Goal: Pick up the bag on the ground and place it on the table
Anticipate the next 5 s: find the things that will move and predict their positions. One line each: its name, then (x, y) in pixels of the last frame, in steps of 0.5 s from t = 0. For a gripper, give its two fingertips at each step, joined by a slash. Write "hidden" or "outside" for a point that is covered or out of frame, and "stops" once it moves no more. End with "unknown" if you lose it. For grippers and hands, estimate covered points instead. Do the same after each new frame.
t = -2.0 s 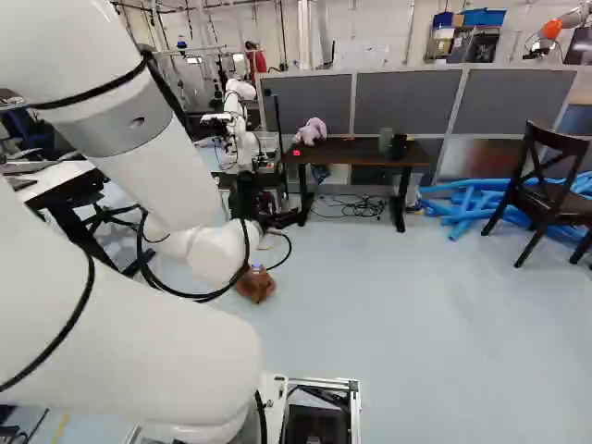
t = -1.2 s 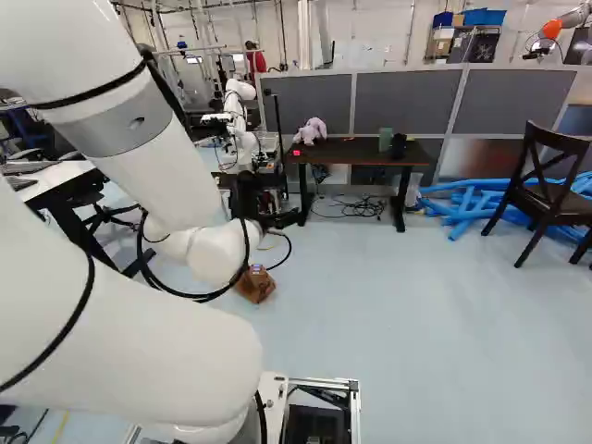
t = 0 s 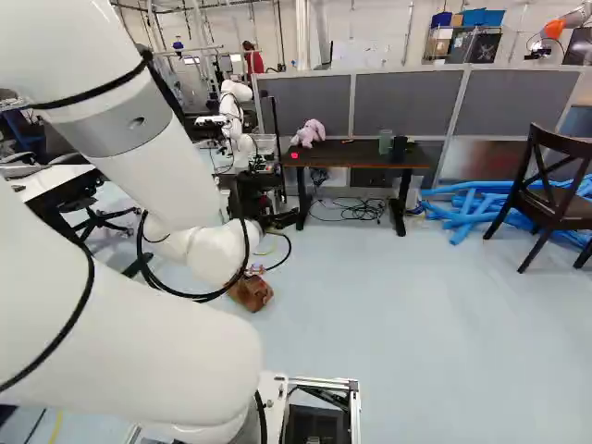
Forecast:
brown paper bag: (250, 290) (257, 292) (270, 291) (283, 295) (290, 298) stops
black robot gripper: (226, 270)/(250, 266) (226, 270)/(250, 266) (226, 270)/(250, 266) (226, 269)/(250, 266) (228, 265)/(252, 262) (232, 257)/(256, 253) (238, 246)/(262, 243) (246, 240)/(268, 236) (253, 238)/(274, 234) (260, 239)/(279, 235) (263, 244)/(281, 240)

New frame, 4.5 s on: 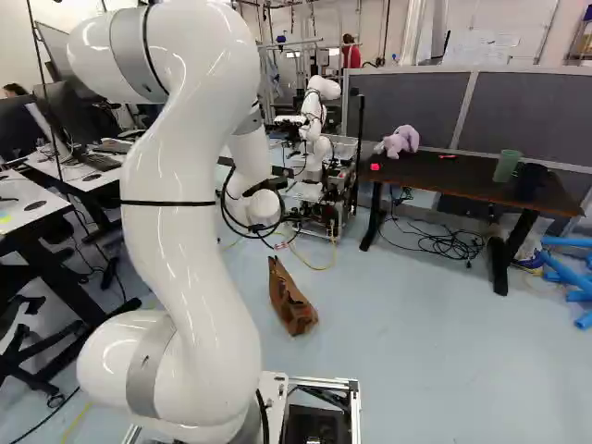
black robot gripper: (260, 239)/(279, 235) (263, 244)/(281, 240) (265, 249)/(283, 246) (268, 255)/(285, 251) (270, 261)/(287, 258) (271, 267)/(287, 263) (272, 273)/(287, 270) (273, 278)/(288, 275) (275, 283)/(290, 279) (277, 288)/(291, 283) (279, 292)/(291, 287)

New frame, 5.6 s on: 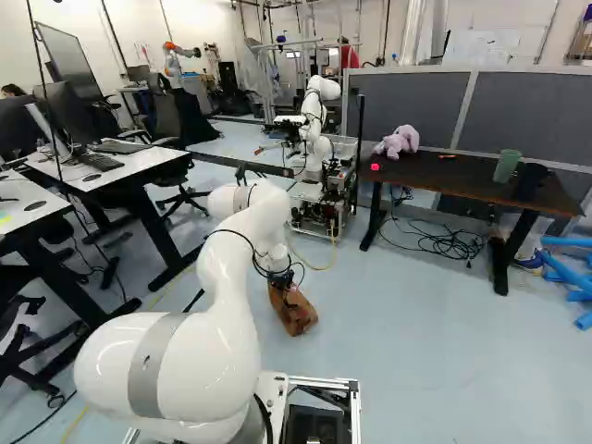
brown paper bag: (291, 302) (291, 302) (287, 302) (288, 305) (290, 309) (290, 313) (288, 314) (283, 312) (280, 310) (277, 307) (276, 301)
black robot gripper: (283, 296)/(288, 293) (282, 296)/(286, 294) (279, 293)/(283, 291) (278, 291)/(282, 289) (278, 290)/(282, 288) (278, 287)/(282, 285) (279, 286)/(283, 284) (278, 284)/(282, 282) (276, 281)/(280, 280) (275, 278)/(278, 276) (273, 272)/(277, 270)

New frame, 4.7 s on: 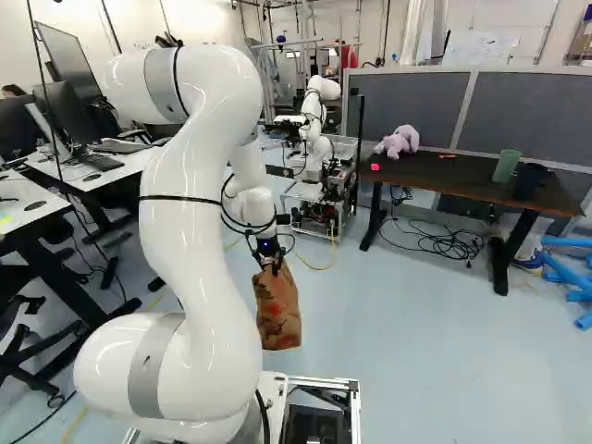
brown paper bag: (277, 305) (276, 297) (275, 290) (273, 284) (271, 279) (269, 273) (268, 265) (266, 257) (264, 247) (262, 237) (259, 230)
black robot gripper: (274, 277)/(278, 275) (273, 269)/(277, 267) (272, 261)/(276, 259) (270, 255)/(274, 253) (269, 249)/(273, 247) (267, 242)/(271, 240) (265, 234)/(269, 232) (263, 225)/(267, 223) (262, 216)/(265, 214) (260, 207)/(263, 205) (258, 201)/(262, 199)

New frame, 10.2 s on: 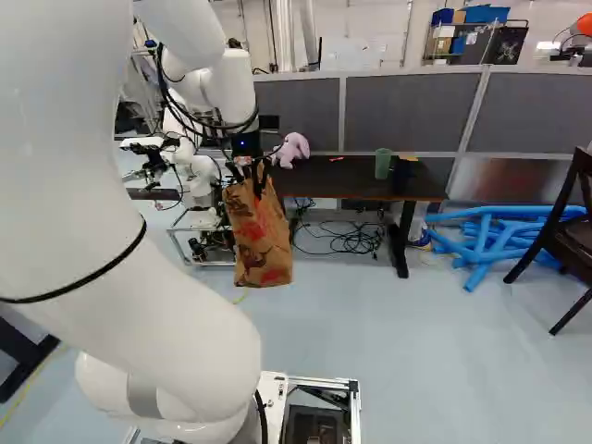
brown paper bag: (259, 228) (258, 228) (258, 228) (258, 228) (259, 228) (259, 223) (258, 212) (259, 207) stops
black robot gripper: (257, 200)/(261, 198) (257, 200)/(261, 198) (257, 200)/(261, 198) (257, 200)/(261, 198) (257, 200)/(261, 198) (257, 195)/(261, 193) (256, 185)/(260, 183) (257, 178)/(261, 176) stops

